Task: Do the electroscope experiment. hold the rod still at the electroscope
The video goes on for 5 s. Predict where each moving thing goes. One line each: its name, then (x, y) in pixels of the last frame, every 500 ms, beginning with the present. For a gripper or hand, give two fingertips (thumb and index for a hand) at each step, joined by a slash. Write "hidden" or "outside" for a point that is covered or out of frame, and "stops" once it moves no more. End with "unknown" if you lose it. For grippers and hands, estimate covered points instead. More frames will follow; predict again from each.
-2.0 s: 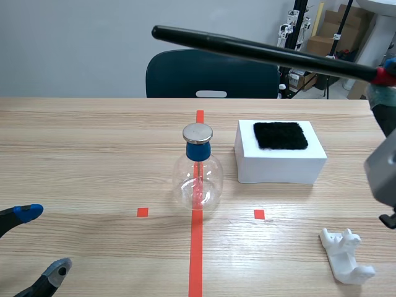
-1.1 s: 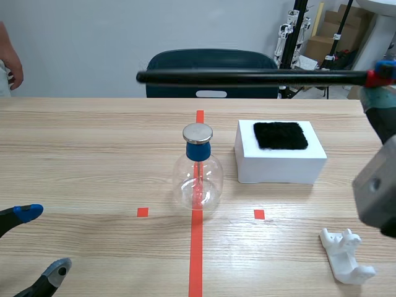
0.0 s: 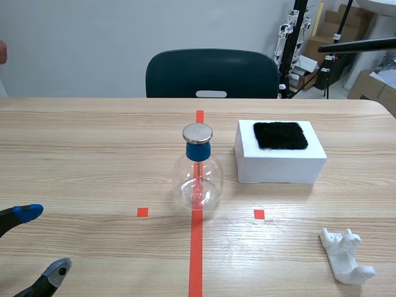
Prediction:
black rod with red handle: (360, 45) (333, 25) (297, 50) (278, 76) (259, 102) stops
right gripper: outside outside (376, 26)/(371, 39) (348, 53)/(344, 64) (320, 79)/(317, 88) stops
human hand: (0, 60)/(1, 63) (1, 54)/(5, 59) (49, 60)/(53, 66) (64, 60)/(70, 67) (80, 60)/(87, 67) (157, 90)/(184, 88) (176, 129)/(202, 130) (130, 104)/(148, 103) (85, 78)/(95, 76) (59, 64)/(65, 62) (49, 59)/(54, 57)

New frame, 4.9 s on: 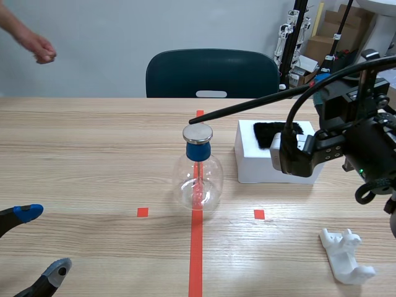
black rod with red handle: (259, 101) (259, 101) (259, 101) (272, 85) (286, 68) (258, 107) (228, 158) (243, 153) stops
right gripper: (320, 78)/(317, 87) (320, 77)/(317, 87) (320, 77)/(317, 87) outside outside outside (351, 132)/(345, 149) (364, 138)/(358, 153) stops

